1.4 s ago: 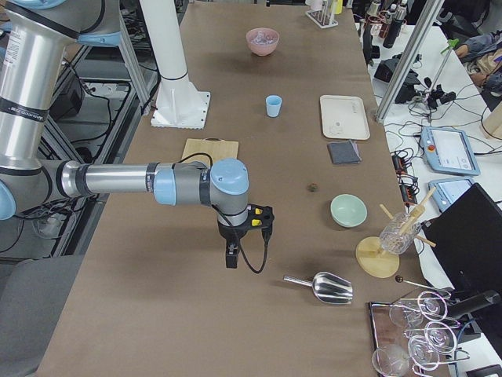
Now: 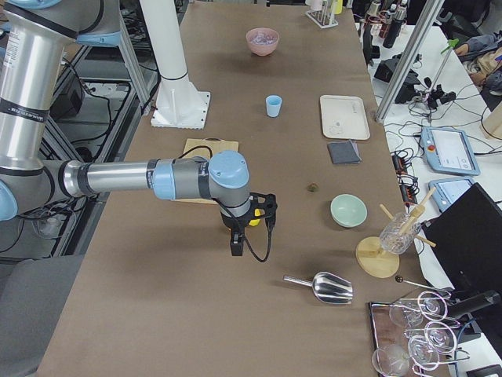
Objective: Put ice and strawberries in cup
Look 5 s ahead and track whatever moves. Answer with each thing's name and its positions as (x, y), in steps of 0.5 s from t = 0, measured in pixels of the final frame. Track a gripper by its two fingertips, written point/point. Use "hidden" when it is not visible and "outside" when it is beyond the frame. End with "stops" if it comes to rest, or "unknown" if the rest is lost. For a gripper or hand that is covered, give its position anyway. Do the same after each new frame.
robot's left gripper: (273, 4)/(268, 9) (273, 4)/(268, 9) (281, 4)/(275, 8) (292, 3)/(285, 8) (286, 12)/(277, 17) (276, 19)/(266, 24) (272, 28)/(262, 32) (269, 30)/(259, 34) (268, 32)/(259, 35) (267, 33)/(258, 36) (265, 35)/(257, 37)

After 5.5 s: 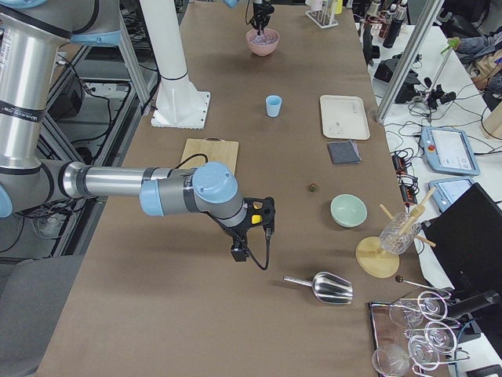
clear ice cube: (261, 35) (265, 33) (269, 32) (280, 41) (277, 64) (273, 83) (273, 89) (273, 93) (273, 97) hidden hidden
robot's left gripper: (263, 36)/(259, 37) (262, 35)/(259, 36) (272, 33)/(270, 34) (283, 43)/(281, 43) (276, 69)/(275, 69) (274, 86)/(272, 87) (273, 92)/(271, 93) (274, 95)/(273, 96) (274, 97)/(273, 98) (276, 93)/(270, 96) (280, 78)/(274, 81)

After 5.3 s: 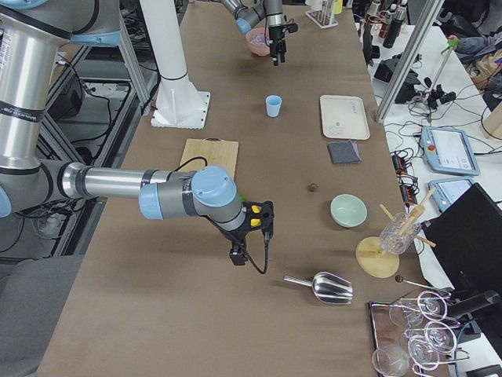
robot's left gripper: (283, 65)/(277, 68) (282, 42)/(274, 45) (274, 33)/(266, 38) (269, 30)/(262, 36) (266, 34)/(258, 40) (265, 37)/(259, 41) (264, 38)/(259, 41) (263, 39)/(257, 42) (261, 41)/(258, 43) (263, 37)/(260, 39) (267, 33)/(264, 34)

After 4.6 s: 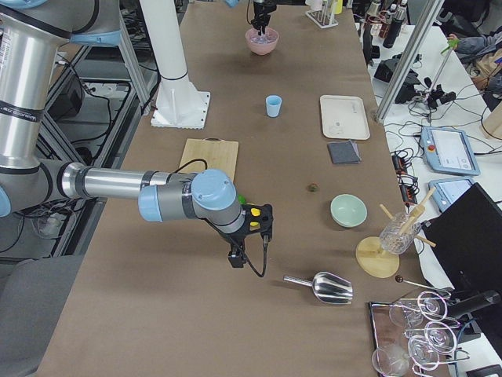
clear ice cube: (261, 35) (266, 47) (271, 59) (275, 71) (275, 79) (275, 87) (275, 95) hidden hidden hidden hidden
robot's left gripper: (263, 37)/(260, 38) (269, 33)/(266, 34) (280, 41)/(277, 41) (279, 70)/(277, 70) (279, 88)/(277, 88) (279, 92)/(278, 93) (277, 95)/(276, 96) (278, 95)/(276, 96) (279, 91)/(273, 95) (279, 76)/(273, 81) (278, 45)/(271, 54)

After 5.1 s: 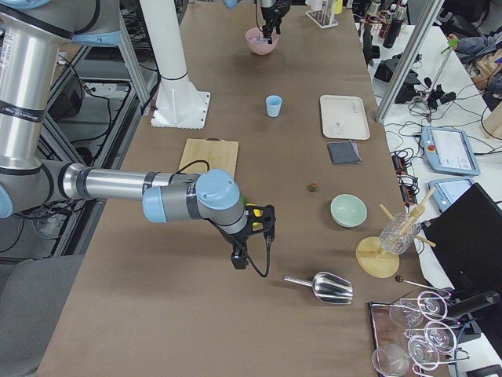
robot's left gripper: (278, 38)/(271, 47) (274, 32)/(265, 41) (270, 37)/(261, 43) (266, 34)/(259, 38) (263, 36)/(258, 39) (261, 39)/(255, 42) (259, 41)/(253, 44) (259, 41)/(253, 44) (260, 43)/(255, 46) stops

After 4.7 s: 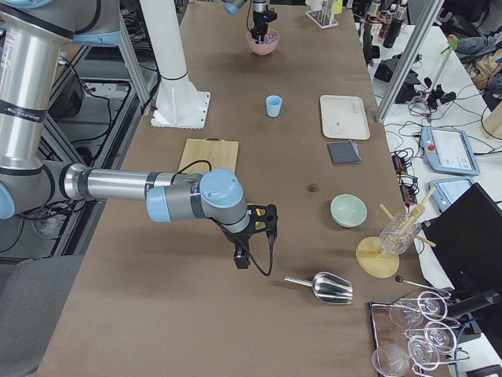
clear ice cube: (260, 42) (262, 40) (264, 38) (268, 37) (276, 39) (280, 49) (277, 73) (276, 86) (276, 90) stops
robot's left gripper: (262, 45)/(258, 47) (262, 45)/(258, 46) (263, 43)/(260, 44) (268, 37)/(265, 38) (278, 36)/(275, 36) (282, 50)/(280, 50) (277, 75)/(276, 76) (275, 86)/(274, 87) (275, 92)/(275, 94) (277, 93)/(276, 95) (274, 94)/(272, 97)

